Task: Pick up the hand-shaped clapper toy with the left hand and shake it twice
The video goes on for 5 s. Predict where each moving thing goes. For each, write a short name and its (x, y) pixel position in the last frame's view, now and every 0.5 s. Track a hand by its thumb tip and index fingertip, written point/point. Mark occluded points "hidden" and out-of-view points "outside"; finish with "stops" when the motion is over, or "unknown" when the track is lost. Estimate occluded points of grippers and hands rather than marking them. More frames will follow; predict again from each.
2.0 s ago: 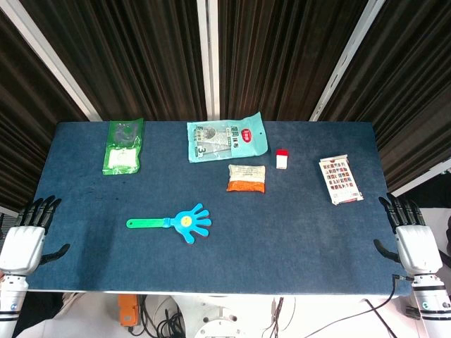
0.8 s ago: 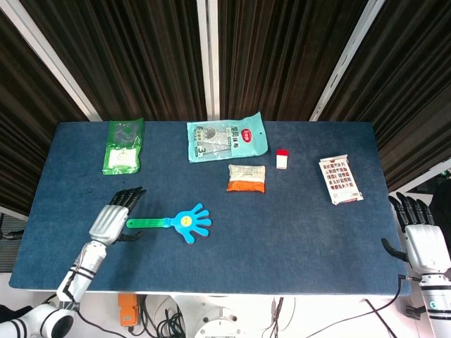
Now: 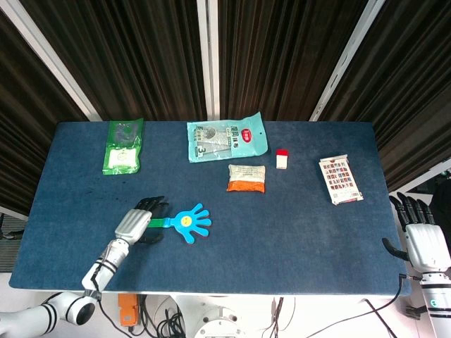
hand-shaped clapper toy: (173, 223) (173, 223) (173, 214) (168, 215) (163, 198) (151, 180) (87, 154) (61, 151) (58, 154) (90, 156) (125, 182)
left robot hand: (163, 235)/(168, 204) (163, 230)/(170, 213) (162, 222)/(166, 207) (156, 223)/(160, 211) (158, 214)/(158, 199) (156, 202)/(153, 194) (117, 176)/(113, 168) (98, 173)/(94, 165) (94, 170)/(90, 171) (110, 178)/(104, 179) (124, 197)/(120, 189)

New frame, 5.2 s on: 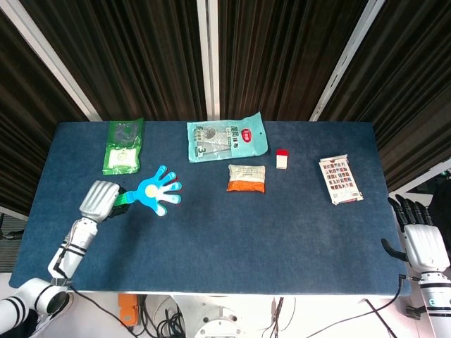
hand-shaped clapper toy: (138, 195) (104, 161) (129, 179) (143, 195) (135, 183) (129, 163) (142, 205) (135, 170) (134, 161) (142, 193) (137, 177)
left robot hand: (128, 206)/(126, 194) (123, 185)/(117, 183) (134, 198)/(128, 193) (133, 207)/(131, 199) (126, 195)/(124, 188) (125, 181)/(121, 175) (126, 211)/(129, 200) (134, 187)/(131, 180) (137, 179)/(133, 175) (133, 202)/(133, 194) (134, 190)/(132, 184)

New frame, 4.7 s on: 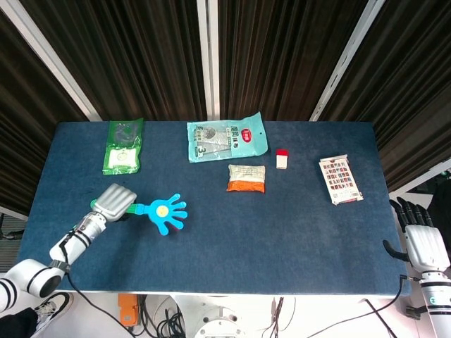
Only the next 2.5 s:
hand-shaped clapper toy: (147, 211) (132, 154) (149, 187) (155, 209) (175, 198) (175, 209)
left robot hand: (130, 215)/(133, 205) (137, 173)/(132, 169) (143, 198)/(140, 187) (140, 215)/(142, 204) (165, 207)/(164, 194) (160, 216)/(167, 175)

